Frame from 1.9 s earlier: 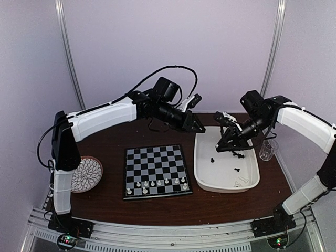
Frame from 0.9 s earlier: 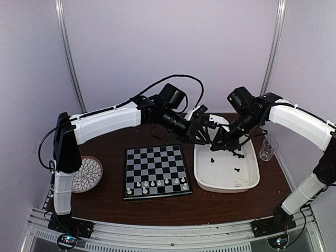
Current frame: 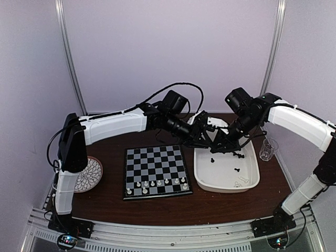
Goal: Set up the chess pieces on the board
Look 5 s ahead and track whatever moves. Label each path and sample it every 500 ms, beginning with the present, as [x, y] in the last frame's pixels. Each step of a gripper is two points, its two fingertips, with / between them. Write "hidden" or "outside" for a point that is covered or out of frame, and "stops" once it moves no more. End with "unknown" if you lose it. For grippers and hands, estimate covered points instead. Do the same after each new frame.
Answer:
robot's left gripper: [209, 147]/[213, 146] [210, 147]/[212, 146] [209, 148]/[212, 147] [209, 148]/[211, 147] [210, 148]/[212, 147] [211, 148]/[211, 147] [205, 150]/[209, 149] [202, 141]/[207, 138] [207, 144]/[211, 142] [209, 145]/[211, 144] [209, 149]/[212, 147]

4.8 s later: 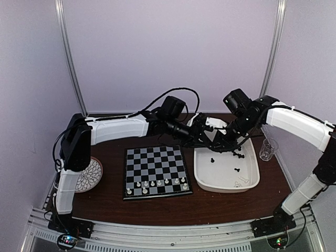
robot's left gripper: [210, 146]/[212, 145] [211, 148]/[212, 147] [209, 145]/[209, 145] [206, 148]/[209, 145] [208, 146]/[209, 145] [208, 146]/[209, 145] [205, 147]/[205, 147] [198, 147]/[201, 146] [194, 150]/[197, 150] [190, 150]/[194, 150] [189, 151]/[194, 150]
robot's right gripper: [212, 149]/[212, 147] [212, 151]/[212, 148] [211, 149]/[212, 147] [211, 147]/[212, 145] [210, 148]/[211, 146] [210, 149]/[211, 146] [215, 151]/[218, 143] [237, 156]/[238, 152] [243, 159]/[243, 154] stops

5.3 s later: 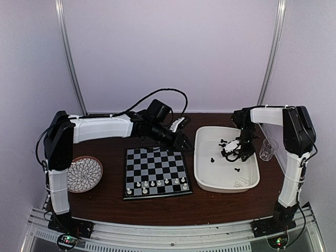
white pawn: [240, 163] [240, 163] [240, 163] [240, 163] [239, 163] [231, 154] hidden hidden hidden [215, 146] [195, 148]
robot's left gripper: [189, 151]/[193, 151] [189, 151]/[193, 151] [190, 150]/[194, 150] [197, 148]/[201, 148] [197, 148]/[201, 148] [199, 147]/[203, 146] [210, 144]/[213, 142] [210, 147]/[213, 144] [212, 147]/[214, 146] [213, 146]/[214, 146] [197, 152]/[198, 152]
robot's right gripper: [244, 161]/[242, 156] [243, 162]/[241, 158] [242, 163]/[241, 159] [240, 164]/[239, 161] [239, 165]/[239, 161] [233, 151]/[233, 149] [217, 150]/[217, 147] [215, 149]/[215, 146] [214, 148]/[214, 146] [215, 150]/[214, 145] [232, 150]/[233, 142]

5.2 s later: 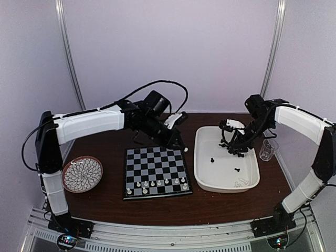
white pawn: [185, 149] [136, 175] [129, 181] [131, 185] stops
robot's left gripper: [183, 148]/[184, 149] [134, 173]/[135, 173] [127, 180]/[127, 181] [129, 185]/[130, 185] [127, 183]/[132, 186] [132, 154]/[139, 159] [158, 134]/[167, 137] [161, 100]/[171, 103] [156, 111]/[165, 115] [154, 118]/[163, 122] [158, 119]/[166, 123]
robot's right gripper: [230, 152]/[231, 145] [223, 151]/[225, 145] [223, 152]/[226, 146] [223, 153]/[226, 147] [223, 154]/[226, 148] [229, 164]/[231, 158] [232, 169]/[231, 163] [236, 176]/[236, 170] [250, 183]/[251, 177] [247, 184]/[248, 180] [245, 182]/[246, 180]

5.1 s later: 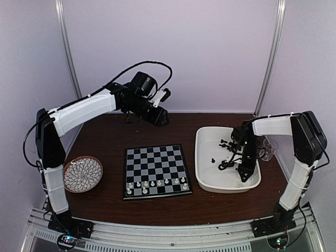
tall white chess piece: [242, 178] [228, 156] [221, 148] [220, 150] [216, 151] [193, 159] [158, 176] [152, 183] [153, 185] [154, 188] [154, 188]
robot's left gripper: [160, 120]/[169, 123] [183, 134]/[190, 135] [211, 152]/[218, 151] [216, 150]/[220, 149] [218, 150]/[220, 150] [190, 150]/[192, 150] [159, 173]/[160, 175] [151, 182]/[153, 183] [152, 187]/[153, 189] [154, 185]/[155, 186] [154, 185]/[156, 187]
robot's right gripper: [244, 181]/[245, 179] [230, 159]/[230, 157] [223, 155]/[223, 152] [220, 157]/[220, 154] [220, 158]/[220, 154] [233, 167]/[234, 161] [230, 167]/[233, 161] stops

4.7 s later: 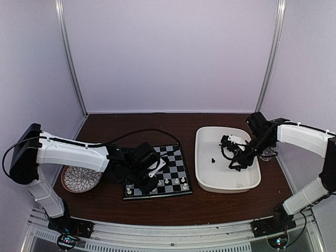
small white chess piece: [238, 185] [238, 185] [238, 185] [238, 185] [238, 185] [238, 185] [238, 185] [233, 184] [229, 184] [228, 184] [226, 183]
robot's left gripper: [154, 185]/[155, 186] [153, 185]/[156, 188] [158, 159]/[164, 166] [168, 115]/[176, 116] [150, 102]/[159, 102] [151, 106]/[159, 105] [149, 105]/[156, 104] [148, 107]/[156, 105] [148, 107]/[156, 106] [148, 109]/[156, 107] [146, 109]/[154, 107]
robot's right gripper: [230, 167]/[233, 161] [230, 167]/[233, 161] [232, 170]/[234, 163] [235, 178]/[235, 173] [232, 181]/[230, 175] [243, 181]/[241, 176] [244, 188]/[242, 183] [234, 178]/[232, 174] [234, 181]/[232, 176] [229, 187]/[226, 182] [226, 185]/[225, 182]

